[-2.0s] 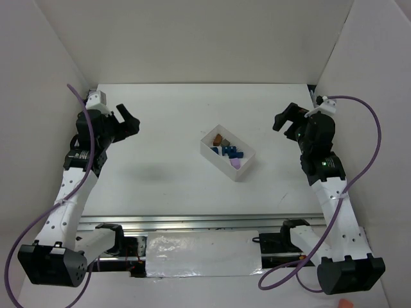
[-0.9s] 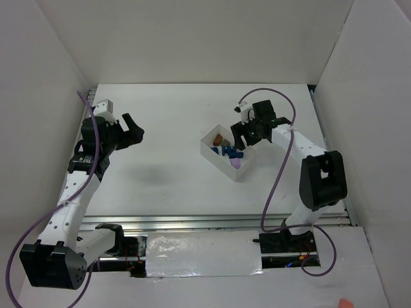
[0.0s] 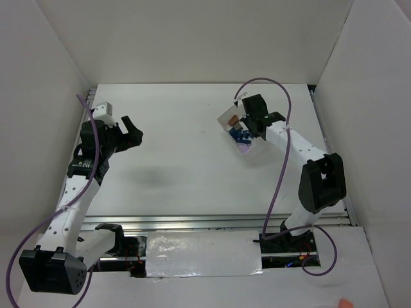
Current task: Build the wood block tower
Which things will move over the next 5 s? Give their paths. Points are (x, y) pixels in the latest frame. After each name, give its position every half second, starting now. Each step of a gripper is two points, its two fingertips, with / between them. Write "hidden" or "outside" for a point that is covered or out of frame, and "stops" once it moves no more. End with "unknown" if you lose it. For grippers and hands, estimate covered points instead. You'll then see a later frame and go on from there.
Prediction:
white plastic basket: (244, 131) (246, 129) (249, 127) (246, 128) (243, 130) (239, 128) (246, 124) (255, 118) (280, 116) (291, 122) (294, 130)
purple block: (244, 148) hidden hidden hidden hidden hidden hidden (216, 155) stops
brown block: (233, 121) hidden hidden hidden hidden hidden hidden (208, 148) stops
blue rectangular block: (243, 141) hidden hidden hidden hidden hidden hidden (199, 149) stops
blue notched block: (244, 134) hidden hidden hidden hidden hidden hidden (202, 134) stops
blue triangular block: (234, 132) hidden hidden hidden hidden hidden hidden (218, 146) stops
grey cube: (238, 126) hidden hidden hidden (217, 119) hidden hidden hidden (215, 114) stops
robot's left gripper: (121, 137)/(141, 132) (120, 137)/(140, 132) (120, 137)/(140, 132) (123, 138)/(142, 134) (124, 137)/(144, 133) (127, 138)/(146, 135) (127, 137)/(147, 135) (128, 138)/(147, 135) (130, 133)/(149, 130) (132, 135)/(151, 132) (134, 137)/(152, 134)
robot's right gripper: (261, 129)/(261, 129) (266, 115)/(266, 115) (255, 120)/(255, 120) (249, 121)/(249, 121) (241, 119)/(241, 119) (234, 122)/(234, 122) (235, 122)/(235, 122) (256, 108)/(256, 108) (295, 110)/(295, 110) (296, 127)/(296, 127) (306, 135)/(307, 135)

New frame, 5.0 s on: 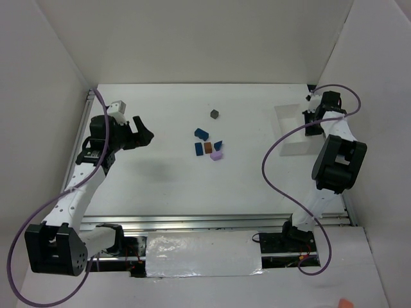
purple block: (216, 155) (216, 155) (216, 155) (216, 155) (216, 155) (216, 155) (216, 155) (223, 154) (234, 152) (236, 167) (236, 166)
robot's left gripper: (134, 137)/(152, 134) (151, 132)/(168, 129) (183, 133)/(200, 126) (185, 135)/(203, 128) (179, 137)/(197, 132) (163, 138)/(181, 132) (161, 136)/(179, 130) (151, 137)/(169, 131) (130, 140)/(149, 132) (124, 143)/(143, 134) (122, 143)/(142, 135)
robot's right gripper: (306, 135)/(307, 135) (294, 127)/(314, 125) (278, 124)/(300, 132) (255, 136)/(276, 140) (213, 157)/(232, 153) (209, 158)/(226, 153) (212, 157)/(223, 154) (219, 155)/(228, 146) (238, 160)/(240, 147) (238, 175)/(241, 163) (238, 175)/(241, 164)

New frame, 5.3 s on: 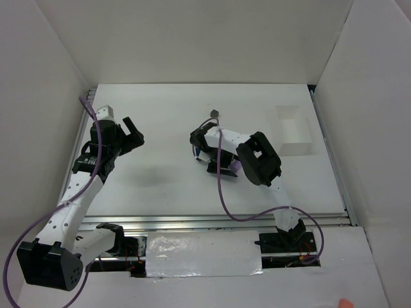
robot's left gripper: (122, 143)/(141, 135) (122, 143)/(142, 134) (126, 143)/(145, 135) (130, 144)/(148, 137) (133, 144)/(152, 138) (134, 145)/(153, 139) (163, 143)/(181, 140) (198, 141)/(215, 139) (201, 143)/(214, 141) (202, 146)/(213, 145) (205, 145)/(212, 144)
robot's right gripper: (236, 176)/(241, 161) (229, 166)/(236, 146) (224, 153)/(245, 147) (228, 162)/(245, 164) (229, 164)/(241, 166) (231, 165)/(241, 166) (231, 142)/(253, 147) (261, 146)/(282, 155) (267, 150)/(287, 160) stops

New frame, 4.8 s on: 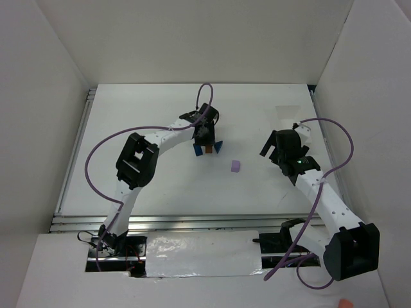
brown block: (209, 148) (210, 149) (209, 148) (215, 157) (224, 159) (225, 162) (226, 163) stops
robot's left gripper: (204, 145)/(213, 144) (204, 146)/(215, 145) (206, 147)/(213, 147) (213, 155)/(221, 156) (221, 157)/(228, 157) (222, 159)/(229, 160) (223, 160)/(231, 161) (224, 162)/(231, 162) (224, 162)/(232, 163) (222, 163)/(232, 164) (221, 159)/(233, 161)
robot's right gripper: (267, 150)/(287, 160) (267, 150)/(287, 160) (267, 150)/(287, 160) (264, 151)/(285, 160) (264, 151)/(284, 160) (263, 151)/(284, 160) (263, 151)/(283, 160) (262, 152)/(282, 160) (261, 152)/(282, 160) stops

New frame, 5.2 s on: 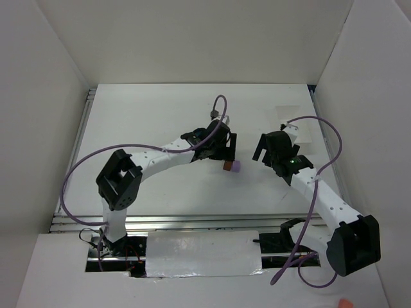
robot's left gripper: (215, 154)/(233, 156) (202, 155)/(221, 155) (199, 159)/(217, 160) (201, 159)/(220, 159) (204, 160)/(223, 161) stops
robot's right gripper: (259, 154)/(280, 161) (246, 158)/(267, 163) (235, 161)/(254, 166) (227, 159)/(244, 165) (225, 159)/(240, 167) (224, 159)/(240, 167) (225, 159)/(240, 167) (226, 159)/(242, 166) (225, 157)/(241, 164) stops

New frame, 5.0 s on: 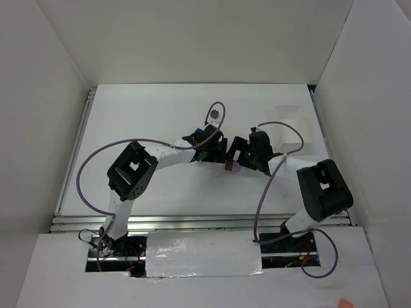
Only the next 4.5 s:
robot's left gripper: (205, 158)/(223, 160) (205, 158)/(223, 160) (205, 158)/(224, 160) (185, 145)/(205, 145) (169, 148)/(189, 144) (186, 149)/(205, 144) (190, 150)/(205, 147) (194, 149)/(201, 148) (197, 140)/(204, 142) (226, 128)/(226, 136)
robot's right gripper: (224, 157)/(240, 163) (224, 157)/(240, 163) (225, 155)/(241, 161) (240, 142)/(258, 146) (251, 152)/(271, 158) (260, 151)/(281, 159) (261, 153)/(281, 161) (261, 154)/(281, 162) (261, 154)/(281, 160) (278, 152)/(299, 163)

